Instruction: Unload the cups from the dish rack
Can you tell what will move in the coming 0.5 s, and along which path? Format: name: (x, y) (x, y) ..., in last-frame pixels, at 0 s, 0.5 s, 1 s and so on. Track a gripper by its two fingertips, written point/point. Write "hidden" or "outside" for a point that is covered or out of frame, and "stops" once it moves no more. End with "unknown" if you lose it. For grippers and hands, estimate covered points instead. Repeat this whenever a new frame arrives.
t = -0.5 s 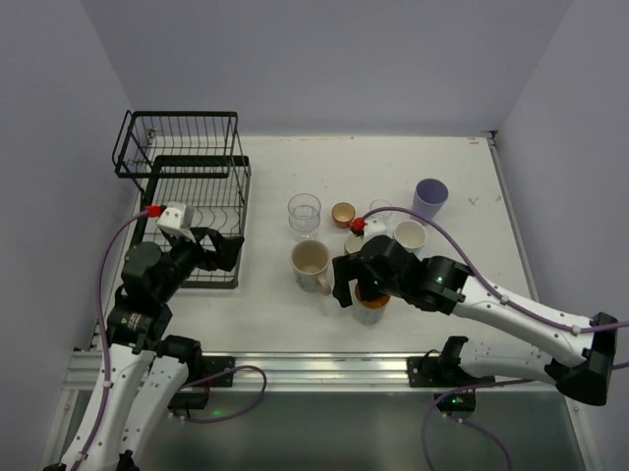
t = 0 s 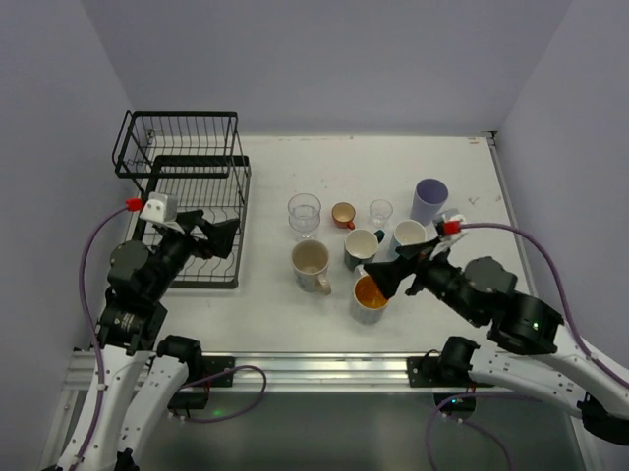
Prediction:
robot's left gripper: (205, 211)/(238, 219) (198, 190)/(232, 200)
robot's right gripper: (364, 263)/(394, 248) (408, 247)/(435, 235)

